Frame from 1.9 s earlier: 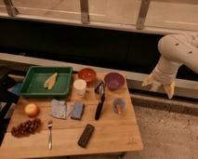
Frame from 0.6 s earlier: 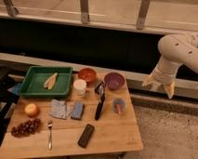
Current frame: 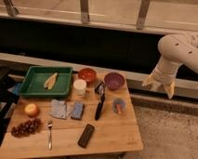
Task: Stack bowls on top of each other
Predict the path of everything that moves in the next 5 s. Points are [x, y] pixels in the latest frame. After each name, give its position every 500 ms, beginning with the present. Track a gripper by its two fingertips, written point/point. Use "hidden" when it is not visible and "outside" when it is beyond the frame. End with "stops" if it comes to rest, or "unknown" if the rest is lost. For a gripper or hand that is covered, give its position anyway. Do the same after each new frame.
robot's right gripper: [147, 86]/[172, 97] [143, 80]/[167, 90] [124, 68]/[146, 76] [123, 68]/[145, 77] [108, 69]/[128, 77] [87, 67]/[107, 75] [83, 67]/[102, 75] [79, 65]/[97, 72] [75, 66]/[93, 72] [78, 68]/[95, 74] [81, 69]/[98, 74]

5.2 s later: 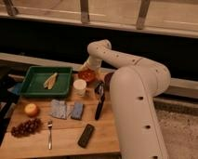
red bowl: [87, 76] [87, 76] [86, 76] [84, 74] [82, 73] [84, 63] [97, 63] [110, 69] [112, 77] [112, 80] [115, 81]
robot's right gripper: [84, 69]/[101, 75] [84, 74]/[99, 81] [86, 79]/[97, 85] [90, 82]/[93, 83] [91, 77]/[92, 77] [93, 68]/[94, 68] [106, 67]/[107, 68] [121, 73]/[122, 74] [119, 79]/[127, 85] [113, 81]/[123, 90] [114, 75]/[124, 83]

